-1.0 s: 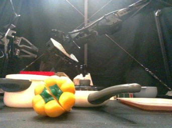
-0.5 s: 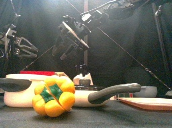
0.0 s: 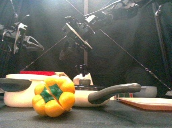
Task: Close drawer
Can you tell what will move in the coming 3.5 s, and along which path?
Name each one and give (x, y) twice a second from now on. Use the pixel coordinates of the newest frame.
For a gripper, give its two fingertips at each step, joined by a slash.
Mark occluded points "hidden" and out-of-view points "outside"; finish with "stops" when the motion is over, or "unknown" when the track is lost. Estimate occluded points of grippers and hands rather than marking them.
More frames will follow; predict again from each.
red wooden drawer: (39, 78) (39, 78) (39, 78) (39, 78) (39, 78) (43, 78) (47, 79) (47, 79)
left gripper: (44, 48)/(43, 50) (51, 56)/(49, 57) (53, 63)/(51, 64) (54, 70)/(53, 71) (55, 71)/(54, 72) stops
right gripper: (60, 59)/(62, 60) (49, 60)/(51, 61) (42, 66)/(44, 67) (35, 72)/(37, 73) (36, 76)/(38, 76) (40, 77)/(42, 78) (45, 78)/(47, 79) (46, 78)/(48, 79)

